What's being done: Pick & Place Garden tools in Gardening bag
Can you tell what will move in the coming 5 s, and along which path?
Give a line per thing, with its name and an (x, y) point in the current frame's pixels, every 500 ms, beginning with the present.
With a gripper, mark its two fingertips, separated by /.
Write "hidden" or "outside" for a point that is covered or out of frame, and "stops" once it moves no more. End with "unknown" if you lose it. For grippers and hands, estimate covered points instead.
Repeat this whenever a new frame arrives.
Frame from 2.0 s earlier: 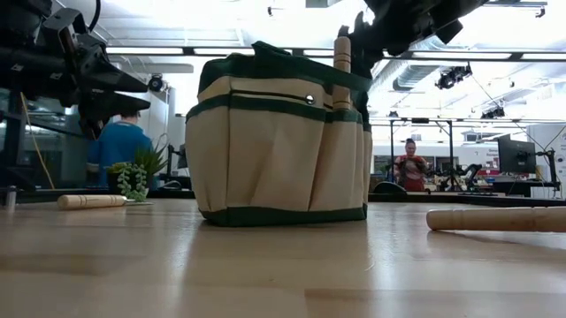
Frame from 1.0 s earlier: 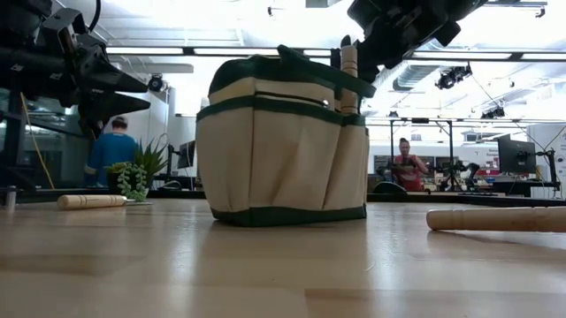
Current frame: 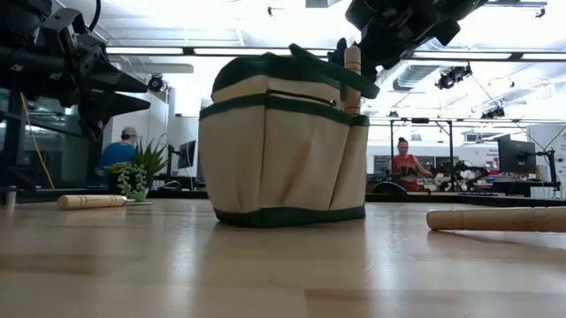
beige and green gardening bag: (284, 139) (285, 139) (287, 138) (294, 137) (299, 137) (303, 136) (297, 133) (293, 134) (290, 135) (293, 136) (299, 138)
wooden-handled garden tool: (348, 122) (353, 121) (357, 120) (365, 117) (372, 114) (377, 111) (375, 107) (372, 110) (365, 111) (363, 114) (367, 117)
dark gardening gloves: (342, 78) (344, 76) (346, 76) (352, 75) (357, 72) (361, 69) (361, 63) (359, 64) (353, 69) (351, 79) (351, 86)
robot's right gripper: (333, 67)/(331, 70) (340, 56)/(337, 59) (342, 50)/(339, 53) (339, 65)/(337, 68) (354, 62)/(350, 65) (357, 68)/(353, 71) (350, 50)/(347, 53) (358, 48)/(353, 51) (356, 48)/(351, 51) (351, 63)/(347, 66) (343, 74)/(341, 78)

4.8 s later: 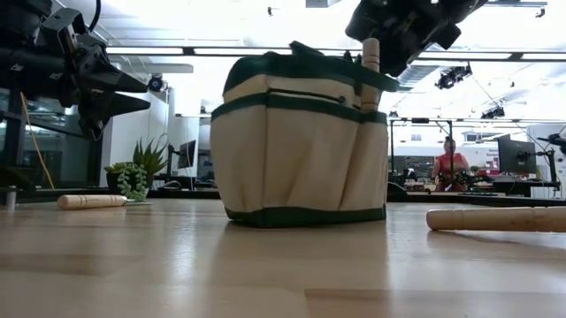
robot's right gripper: (341, 81)/(339, 84) (351, 62)/(347, 65) (353, 60)/(347, 65) (358, 54)/(345, 65) (356, 55)/(345, 64) (359, 51)/(354, 56) (381, 12)/(368, 30) (436, 23)/(429, 43) (474, 48)/(478, 66) (476, 64)/(491, 77) outside

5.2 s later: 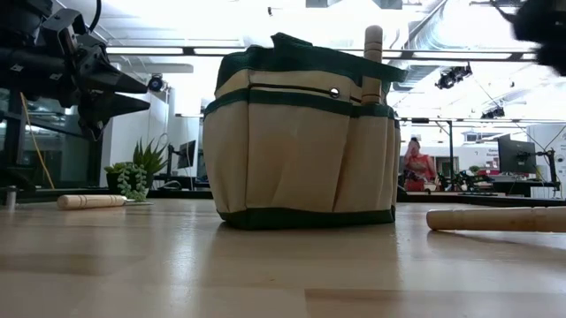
dark pruning shears: hidden hidden hidden hidden hidden hidden hidden hidden (388, 1) (375, 1) (363, 0)
robot's left gripper: (149, 105)/(147, 91) (149, 105)/(147, 91) (149, 105)/(147, 91) (149, 105)/(146, 91) (149, 105)/(146, 91) (149, 106)/(146, 92) (148, 106)/(146, 92) (151, 99)/(149, 85) (159, 46)/(155, 32) outside outside

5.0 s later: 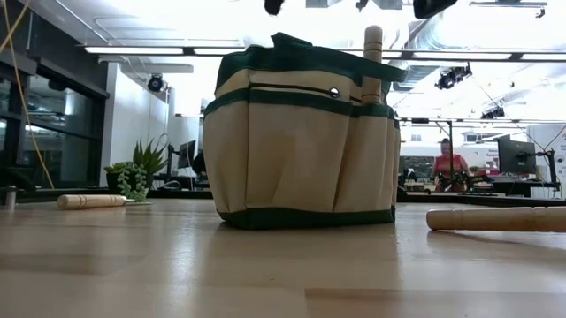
dark pruning shears: (363, 0) (361, 0) (353, 0) (345, 1) (343, 1) (342, 1) (339, 2) (337, 2) (343, 1) (306, 0) (240, 0)
robot's right gripper: outside outside outside outside outside outside outside outside outside/(418, 0) (439, 43)/(450, 66) (470, 21)/(471, 44)

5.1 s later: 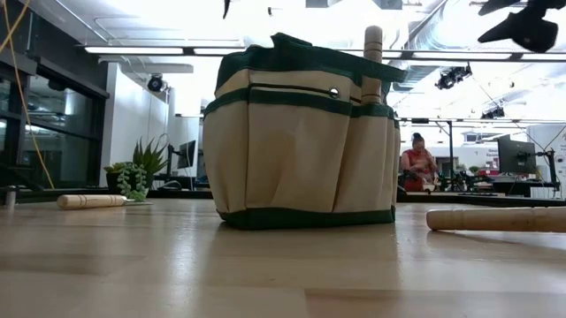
dark pruning shears: (227, 0) (202, 3) (180, 9) (194, 22) (224, 16) (257, 3) (193, 19) (246, 25) (243, 22) (228, 37) (226, 37)
robot's right gripper: (478, 19)/(479, 41) (489, 24)/(487, 47) (494, 21)/(487, 49) (492, 14)/(484, 43) (492, 15)/(484, 43) (493, 14)/(486, 43) (494, 13)/(486, 43) (494, 13)/(486, 43) (494, 14)/(486, 43) (490, 18)/(483, 46) (490, 17)/(484, 45)

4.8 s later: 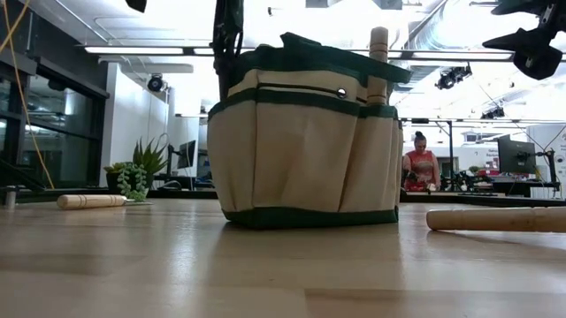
beige and green gardening bag: (305, 136) (305, 136) (305, 136) (305, 136) (296, 134) stops
wooden-handled garden tool: (376, 112) (376, 112) (376, 112) (376, 112) (367, 110) stops
dark pruning shears: (226, 37) (225, 38) (228, 39) (230, 44) (209, 36) (209, 45) (218, 56) (221, 62) (224, 67) (225, 69) (224, 93)
robot's left gripper: outside outside outside outside outside outside (254, 12)/(258, 8) (251, 0)/outside (247, 5)/(250, 1) (252, 9)/(255, 4) (255, 16)/(263, 6)

